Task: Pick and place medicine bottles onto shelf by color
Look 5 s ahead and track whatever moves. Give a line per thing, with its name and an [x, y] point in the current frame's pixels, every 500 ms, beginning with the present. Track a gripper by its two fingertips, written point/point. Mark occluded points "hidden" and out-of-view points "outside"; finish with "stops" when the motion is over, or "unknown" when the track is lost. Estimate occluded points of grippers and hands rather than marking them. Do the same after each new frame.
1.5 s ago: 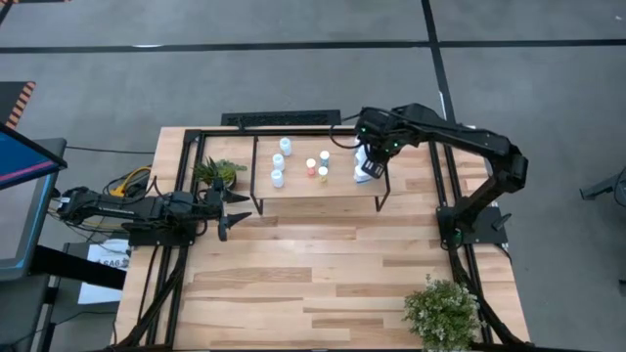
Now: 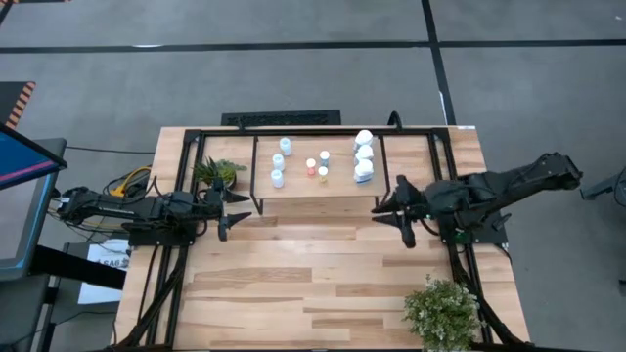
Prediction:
robot's right gripper: [372, 218]/[372, 210] [377, 221]/[376, 214] [379, 230]/[377, 222] [393, 235]/[388, 227] [400, 234]/[396, 227] [397, 227]/[394, 220] stops

